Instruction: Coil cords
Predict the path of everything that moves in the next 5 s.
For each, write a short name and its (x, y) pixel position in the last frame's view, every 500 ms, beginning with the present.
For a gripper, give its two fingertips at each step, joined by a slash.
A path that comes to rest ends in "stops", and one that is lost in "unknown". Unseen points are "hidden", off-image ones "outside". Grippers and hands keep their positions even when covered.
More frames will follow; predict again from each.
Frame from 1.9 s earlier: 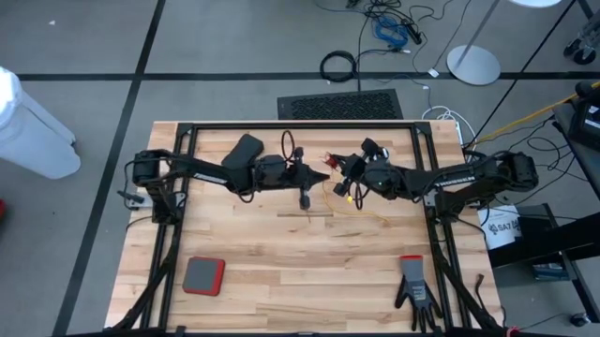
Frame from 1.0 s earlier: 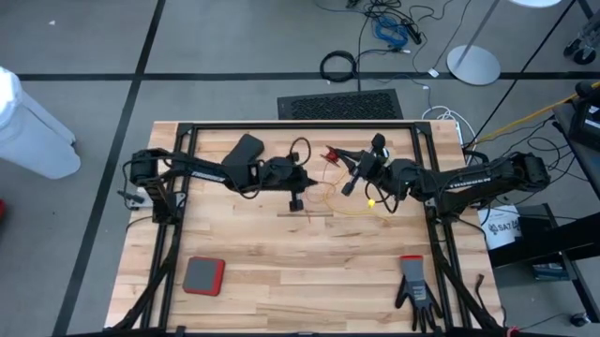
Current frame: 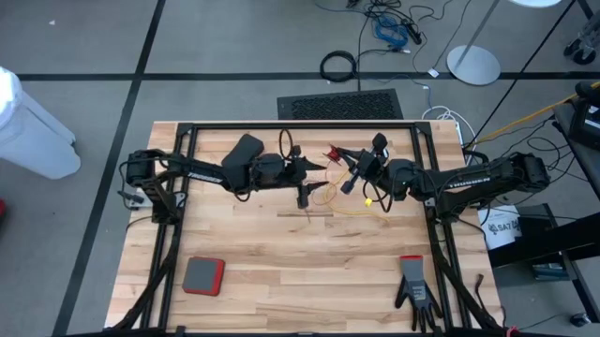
red wire spool: (333, 154) (331, 156) (328, 159) (329, 155) (332, 156) (334, 160) (333, 154) (332, 147) (332, 150) (335, 154) (346, 152)
robot's left gripper: (326, 168)/(328, 182) (325, 164)/(328, 174) (326, 164)/(328, 172) (327, 171)/(327, 171) (330, 176)/(330, 176) (314, 159)/(314, 159) (317, 169)/(317, 169) (329, 183)/(329, 183) (327, 186)/(327, 186) (298, 157)/(298, 157) (308, 172)/(308, 175)
robot's right gripper: (338, 149)/(338, 149) (336, 149)/(336, 149) (332, 152)/(332, 152) (332, 151)/(332, 151) (337, 147)/(337, 147) (336, 157)/(336, 157) (331, 154)/(331, 154) (336, 140)/(336, 140) (338, 144)/(338, 144) (339, 148)/(339, 148) (352, 143)/(352, 143)

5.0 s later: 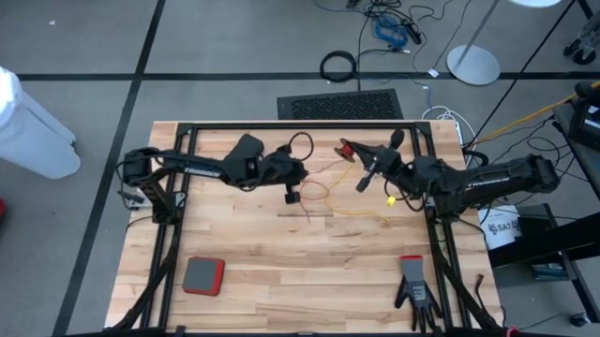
robot's left gripper: (308, 172)/(308, 175) (325, 170)/(326, 182) (343, 174)/(344, 185) (349, 166)/(351, 177) (349, 172)/(349, 173) (350, 177)/(350, 178) (336, 170)/(336, 170) (334, 174)/(334, 174) (346, 189)/(346, 189) (340, 188)/(340, 188) (319, 169)/(319, 169)

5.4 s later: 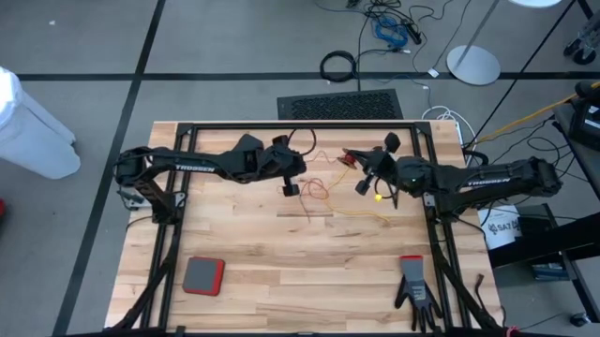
thin red wire: (314, 183) (313, 186) (312, 189) (310, 192) (310, 192) (311, 192) (313, 193) (314, 190) (315, 189) stops
robot's left gripper: (304, 163)/(304, 163) (313, 172)/(314, 179) (337, 167)/(339, 179) (344, 166)/(347, 177) (346, 171)/(346, 175) (348, 176)/(348, 176) (348, 184)/(348, 184) (326, 163)/(326, 163) (327, 169)/(327, 169) (345, 193)/(345, 193) (339, 193)/(339, 193)

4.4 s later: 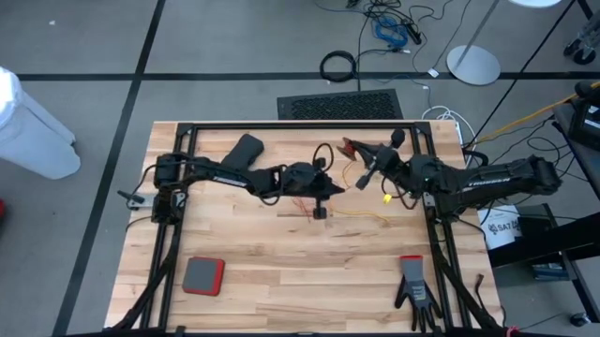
robot's left gripper: (344, 191)/(344, 191) (341, 194)/(341, 194) (320, 176)/(320, 176) (296, 162)/(296, 162) (309, 170)/(310, 177) (336, 169)/(337, 181) (348, 164)/(350, 175) (350, 164)/(352, 174) (352, 172)/(352, 173) (354, 180)/(354, 181) (350, 178)/(350, 178)
robot's right gripper: (353, 141)/(353, 141) (356, 141)/(356, 141) (357, 146)/(357, 146) (359, 146)/(359, 146) (360, 146)/(360, 146) (357, 147)/(357, 147) (353, 149)/(353, 149) (346, 151)/(346, 151) (346, 151)/(346, 151) (353, 149)/(353, 149) (358, 153)/(358, 153)

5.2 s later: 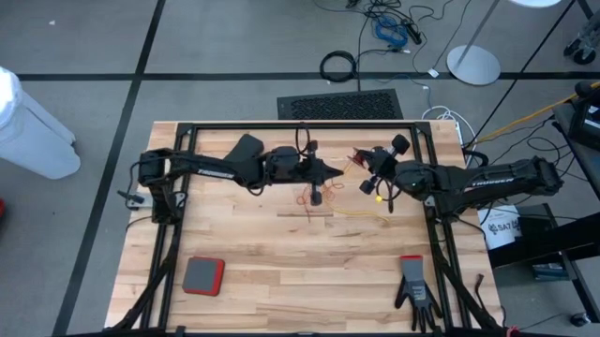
red wire spool: (358, 159) (352, 162) (346, 154) (345, 152) (350, 154) (353, 157) (357, 159) (361, 161) (360, 162) stops
robot's left gripper: (342, 172)/(342, 172) (335, 169)/(335, 169) (347, 186)/(347, 186) (351, 197)/(351, 197) (336, 184)/(336, 184) (320, 173)/(320, 173) (312, 164)/(312, 165) (313, 175)/(313, 176) (324, 173)/(324, 184) (347, 172)/(348, 183) (348, 168)/(350, 177)
robot's right gripper: (361, 151)/(361, 151) (355, 154)/(355, 154) (350, 146)/(350, 146) (348, 144)/(348, 144) (351, 147)/(351, 147) (361, 149)/(361, 149) stops

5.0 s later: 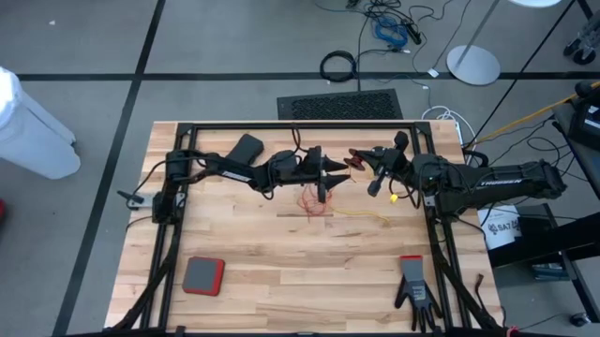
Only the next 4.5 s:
red wire spool: (355, 161) (352, 163) (348, 166) (348, 165) (346, 164) (347, 163) (352, 167) (348, 170) (342, 163) (349, 163)
robot's left gripper: (348, 168)/(350, 177) (350, 170)/(351, 178) (350, 171)/(351, 178) (348, 173)/(348, 173) (353, 180)/(353, 180) (353, 187)/(353, 187) (337, 173)/(337, 173) (337, 177)/(337, 177) (351, 198)/(351, 198) (341, 190)/(341, 190)
robot's right gripper: (359, 152)/(359, 152) (351, 155)/(351, 155) (351, 156)/(351, 156) (351, 156)/(351, 156) (348, 154)/(348, 154) (349, 155)/(349, 155) (359, 155)/(359, 155) (352, 160)/(352, 160) (344, 153)/(344, 153) (351, 155)/(351, 155)

